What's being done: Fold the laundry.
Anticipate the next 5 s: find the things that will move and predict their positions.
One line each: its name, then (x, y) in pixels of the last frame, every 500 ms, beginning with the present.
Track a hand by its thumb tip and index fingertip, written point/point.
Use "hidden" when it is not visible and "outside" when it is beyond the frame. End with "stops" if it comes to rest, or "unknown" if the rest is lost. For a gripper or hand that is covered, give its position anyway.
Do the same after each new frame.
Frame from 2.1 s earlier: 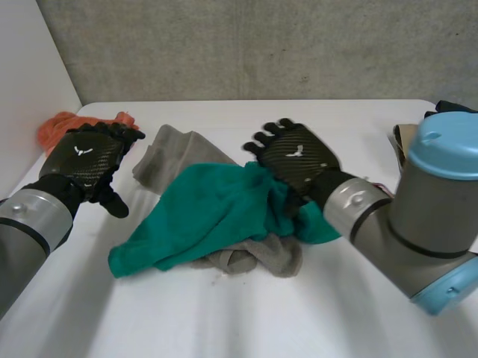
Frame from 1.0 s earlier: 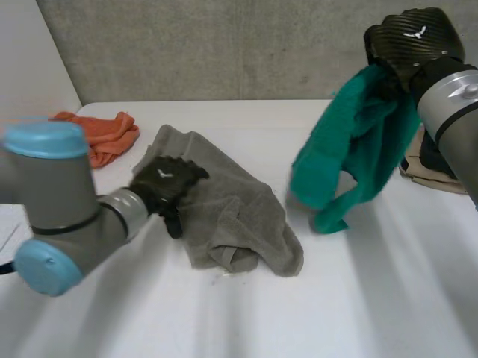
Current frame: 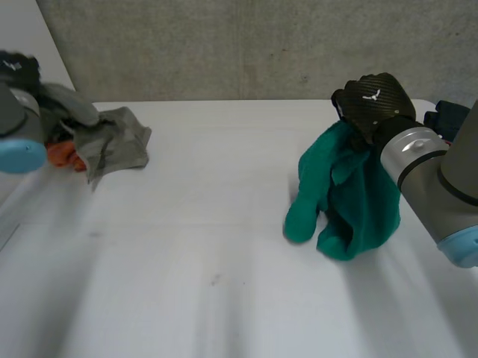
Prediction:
green towel: (345, 191) (312, 197) (288, 204) (278, 216) (267, 227) (243, 97) (252, 193) (254, 195) (250, 193) stops
gray towel: (91, 133) (87, 138) (84, 141) stops
left robot hand: (45, 116)/(42, 89) (170, 185)/(173, 143) (234, 232)/(242, 182) (205, 245)/(220, 199) (176, 259)/(197, 217) (130, 46)/(137, 27) (161, 215)/(178, 183) (153, 211)/(181, 158) (160, 189)/(187, 153) (146, 183)/(165, 159) (119, 203)/(142, 179)
right robot hand: (358, 148)/(341, 119) (324, 151)/(304, 117) (310, 164)/(285, 127) (324, 189)/(294, 152) (339, 214)/(304, 177) (366, 58)/(358, 21) (354, 226)/(328, 196) (358, 195)/(325, 160) (349, 180)/(317, 163) (363, 183)/(340, 167) (393, 209)/(379, 197)

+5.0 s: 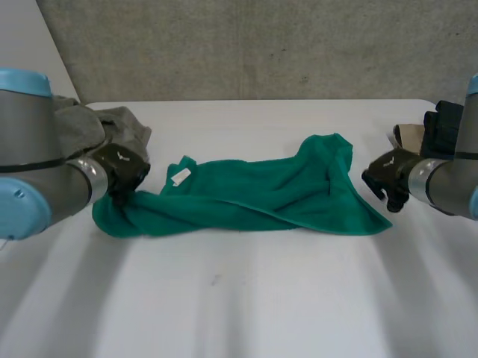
green towel: (249, 192) (239, 187) (229, 182) (223, 115) (222, 50) (229, 137) (233, 171) (233, 171) (238, 131) (245, 81) (252, 60)
left robot hand: (119, 203)/(142, 179) (121, 186)/(139, 164) (123, 169)/(136, 150) outside outside (117, 159)/(126, 136) (108, 199)/(119, 163) (116, 207)/(124, 178) outside outside outside
right robot hand: (393, 209)/(379, 197) (370, 213)/(357, 194) (346, 218)/(334, 191) outside outside (354, 152)/(340, 122) (366, 191)/(351, 163) (367, 195)/(352, 168) outside outside outside

